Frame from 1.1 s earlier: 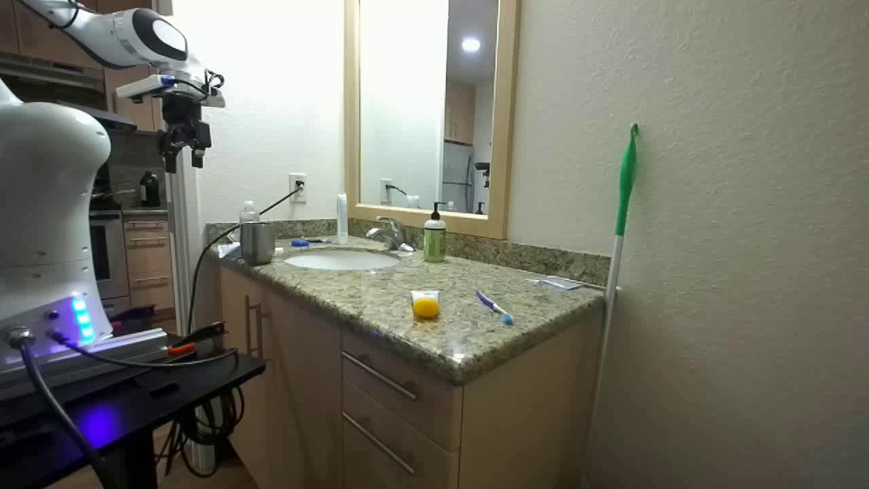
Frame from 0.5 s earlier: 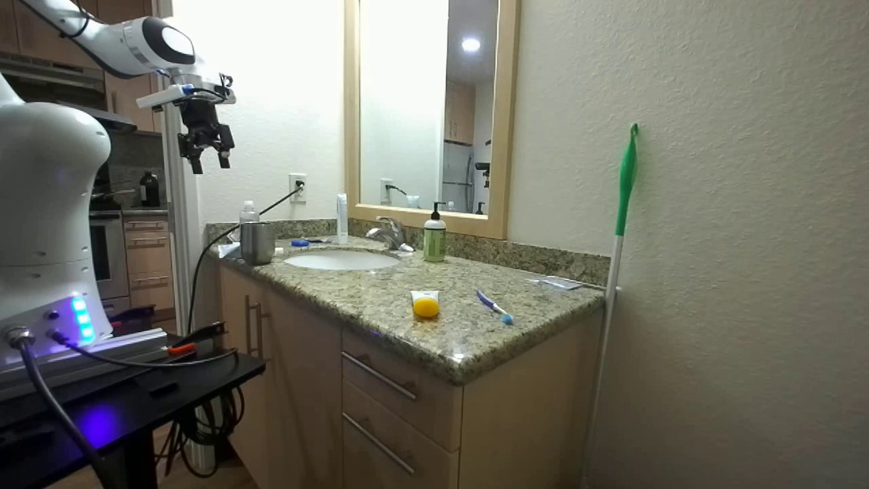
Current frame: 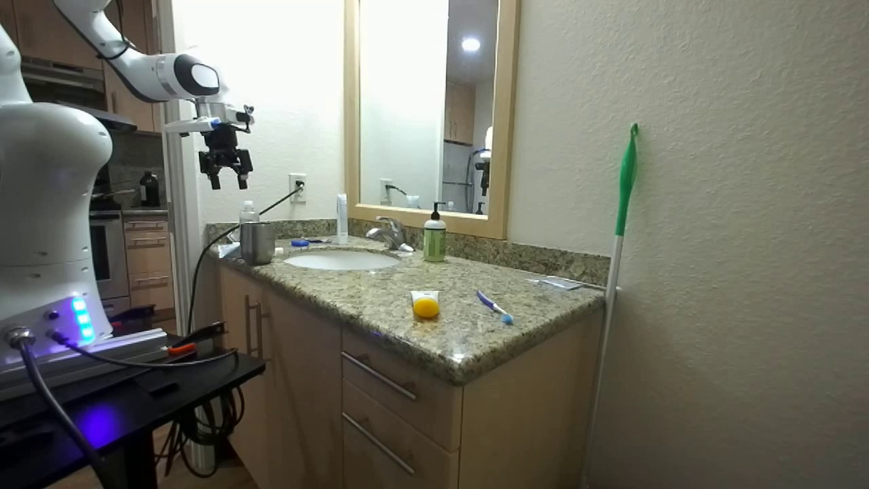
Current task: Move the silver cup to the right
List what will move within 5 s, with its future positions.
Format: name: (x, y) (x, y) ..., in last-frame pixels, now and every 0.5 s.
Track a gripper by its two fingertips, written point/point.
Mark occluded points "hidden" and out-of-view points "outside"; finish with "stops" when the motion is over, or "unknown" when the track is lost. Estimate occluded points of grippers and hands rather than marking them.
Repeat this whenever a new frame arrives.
silver cup: (257, 243) (257, 243) (257, 243) (257, 243) (258, 243) (261, 232) (271, 201) (279, 161) (293, 140) (329, 151) (362, 176)
gripper: (244, 189)/(219, 189) (253, 200)/(229, 200) (257, 208)/(233, 208) (259, 227)/(237, 226) (258, 230)/(240, 229) (255, 233)/(250, 233) (262, 213)/(261, 213) (280, 146)/(280, 146) (279, 131)/(279, 131) (341, 133)/(341, 133) (361, 159)/(362, 158)

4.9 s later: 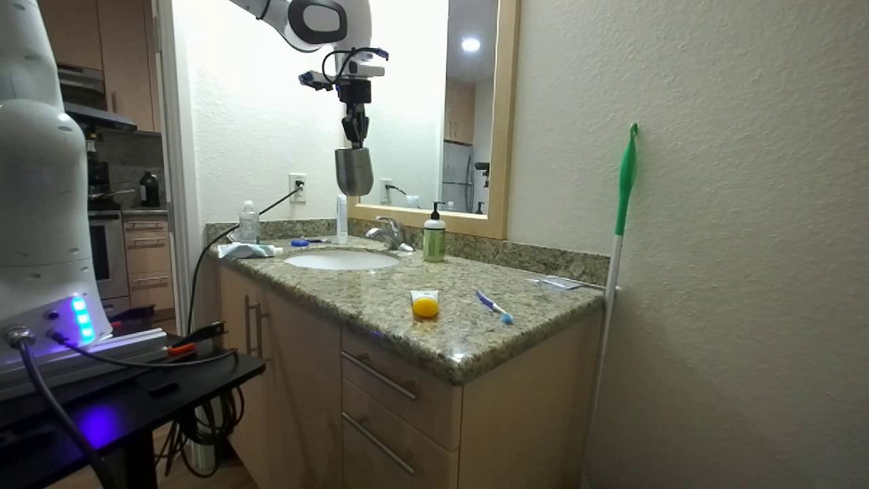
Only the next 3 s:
silver cup: (354, 171) (384, 190) (407, 208) (411, 223) (412, 232) (409, 242) (409, 249)
gripper: (359, 158)/(359, 158) (394, 180)/(395, 179) (416, 191)/(418, 190) (425, 214)/(426, 213) (422, 220)/(423, 220) (419, 231)/(421, 231) (419, 237)/(421, 236)

